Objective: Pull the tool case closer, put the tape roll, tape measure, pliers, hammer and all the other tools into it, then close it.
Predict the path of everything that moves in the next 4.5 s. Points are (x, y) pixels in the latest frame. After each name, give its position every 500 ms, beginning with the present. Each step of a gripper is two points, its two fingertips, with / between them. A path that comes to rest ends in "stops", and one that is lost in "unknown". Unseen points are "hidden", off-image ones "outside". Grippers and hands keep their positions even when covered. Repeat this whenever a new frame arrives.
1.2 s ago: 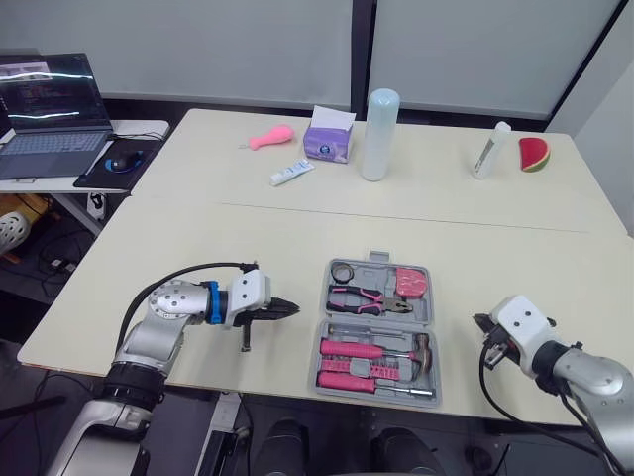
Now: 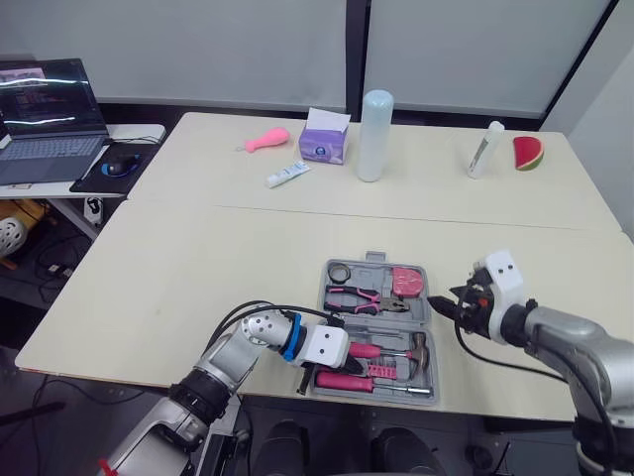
gray tool case: (376, 332) (375, 332) (373, 332) (367, 329) (365, 326) (373, 344) (377, 357) (375, 360) stops
left gripper: (363, 372)/(364, 369) (362, 373)/(363, 370) (362, 374)/(363, 371) (358, 374)/(359, 371) (358, 374)/(359, 371) (303, 370)/(305, 367) (282, 357)/(283, 353) (294, 350)/(295, 345) (304, 351)/(306, 346) (312, 352)/(314, 346)
right gripper: (428, 298)/(450, 290) (411, 287)/(426, 283) (393, 276)/(403, 277) (387, 277)/(395, 278) (384, 274)/(395, 263) (422, 335)/(424, 292) (454, 376)/(453, 330) (455, 381)/(455, 348) (443, 380)/(444, 360) (434, 379)/(435, 369)

